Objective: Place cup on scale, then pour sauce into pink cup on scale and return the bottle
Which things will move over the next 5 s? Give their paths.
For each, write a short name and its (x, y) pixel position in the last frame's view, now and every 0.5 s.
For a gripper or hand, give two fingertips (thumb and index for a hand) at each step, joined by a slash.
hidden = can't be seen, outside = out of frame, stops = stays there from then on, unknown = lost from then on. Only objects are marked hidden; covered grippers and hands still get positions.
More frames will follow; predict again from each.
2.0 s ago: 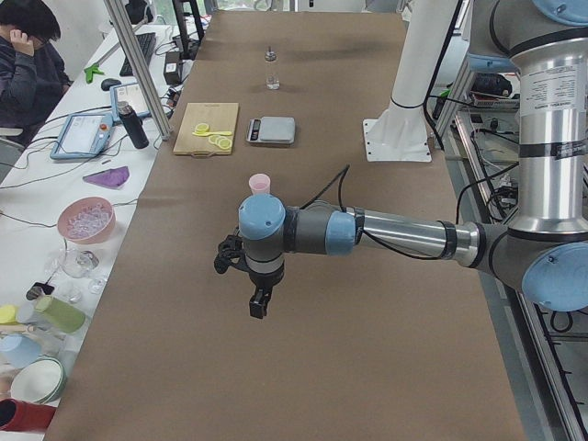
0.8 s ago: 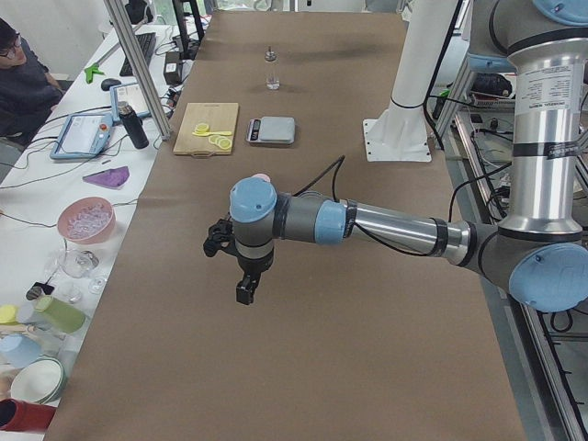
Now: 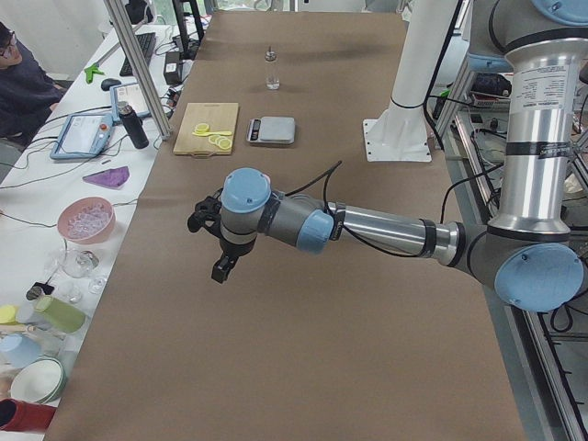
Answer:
pink plastic cup: hidden hidden (260, 187) (260, 187) (260, 187) (260, 187) (262, 179) (263, 159) (267, 131) (272, 119) (274, 116)
robot's left gripper: (224, 280)/(244, 253) (220, 250)/(240, 226) (244, 220)/(256, 197) (259, 201)/(264, 180) (261, 195)/(264, 178) (261, 196)/(263, 185) (262, 189)/(262, 188) (258, 167)/(258, 167) (265, 136)/(265, 135) (277, 121)/(277, 121) (275, 116)/(275, 116)

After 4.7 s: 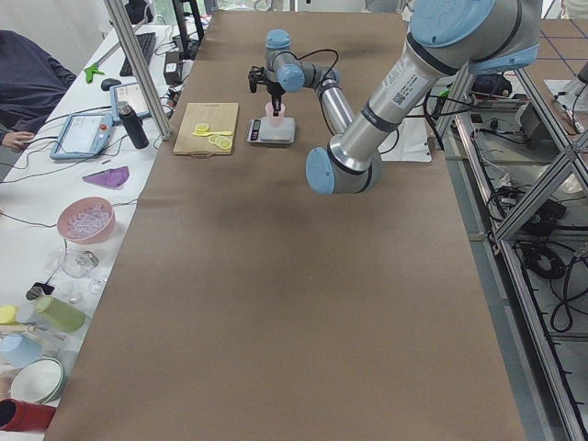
robot's left gripper: (277, 118)/(277, 118) (274, 117)/(274, 117) (274, 120)/(274, 119) (275, 120)/(275, 120) (276, 120)/(276, 120) (276, 120)/(276, 120) (276, 121)/(276, 118) (271, 121)/(273, 106) (258, 135)/(265, 120) (226, 186)/(242, 170) (211, 270)/(228, 246)
robot's right gripper: (310, 6)/outside (310, 6)/outside (310, 6)/outside (310, 6)/outside (310, 6)/outside (311, 6)/outside (311, 6)/outside (311, 6)/outside (310, 5)/outside (308, 7)/(306, 1) (304, 18)/(304, 12)

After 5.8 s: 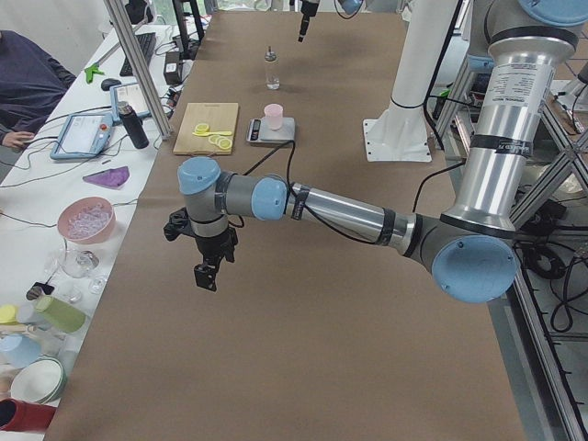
robot's right gripper: (301, 44)/(302, 37) (300, 57)/(302, 49) (299, 67)/(300, 57) (294, 76)/(295, 66) (291, 79)/(292, 69) (288, 84)/(289, 72) (283, 84)/(284, 71) (278, 84)/(279, 71) (273, 85)/(275, 73) stops

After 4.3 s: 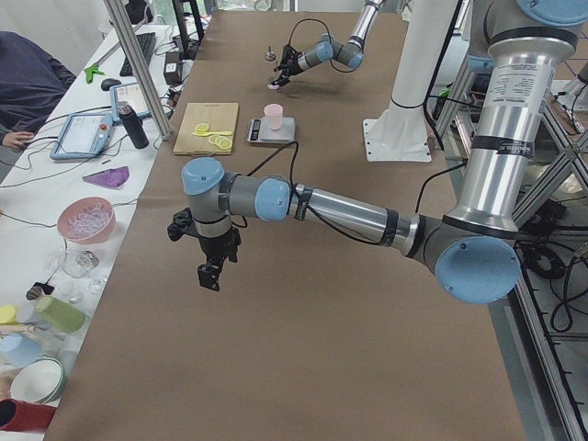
robot's left gripper: (216, 289)/(233, 263) (216, 289)/(233, 263) (216, 289)/(233, 263) (216, 290)/(234, 264) (217, 290)/(234, 264) (219, 293)/(235, 267) (240, 306)/(251, 275) (250, 313)/(259, 281) (255, 317)/(263, 285) (259, 321)/(267, 289) (263, 324)/(270, 292)
robot's right gripper: (273, 85)/(275, 73) (272, 85)/(275, 73) (272, 85)/(274, 74) (271, 84)/(273, 75) (270, 83)/(271, 74) (269, 82)/(270, 73) (268, 80)/(269, 70) (266, 78)/(266, 66) stops

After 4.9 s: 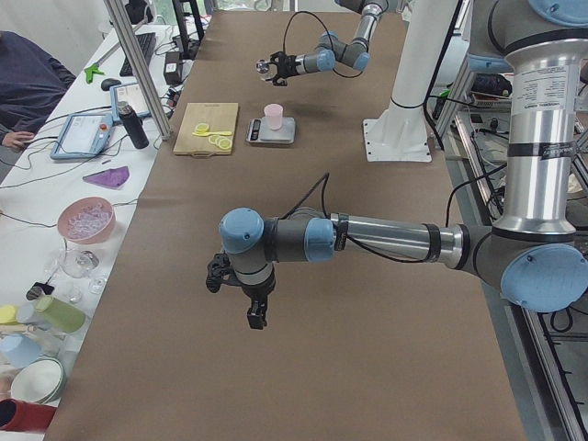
robot's left gripper: (262, 323)/(269, 291) (267, 327)/(273, 294) (269, 328)/(275, 295) (269, 328)/(275, 296) (275, 332)/(280, 299) (278, 334)/(283, 301) (278, 335)/(283, 301) (279, 336)/(283, 303) (280, 338)/(284, 304) stops
robot's right gripper: (266, 80)/(265, 66) (269, 80)/(267, 66) (273, 79)/(271, 65) (273, 77)/(271, 64) (271, 75)/(270, 62) (268, 77)/(267, 64) (266, 77)/(265, 64) (263, 73)/(262, 60) (260, 70)/(260, 57) stops

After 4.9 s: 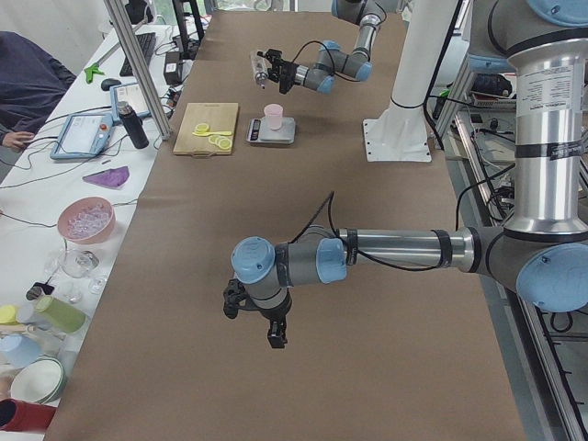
clear glass sauce bottle: (259, 68) (257, 66) (255, 63) (254, 62) (254, 62) (254, 61) (255, 59) (257, 56) (259, 54) (264, 53) (269, 52)
hand on the left: (33, 135)/(28, 145) (33, 135)/(28, 145) (33, 135)/(28, 145) (33, 135)/(28, 145) (33, 135)/(28, 145) (33, 135)/(28, 145) (45, 120)/(42, 129) (66, 95)/(67, 101) (83, 74)/(89, 77) stops
robot's right gripper: (259, 67)/(258, 55) (257, 65)/(257, 53) (254, 62)/(255, 49) (252, 58)/(253, 46) (252, 58)/(254, 46) (253, 58)/(254, 46) (253, 58)/(254, 46) (253, 56)/(254, 44) (254, 53)/(256, 40) (258, 52)/(259, 38) (265, 56)/(265, 41)

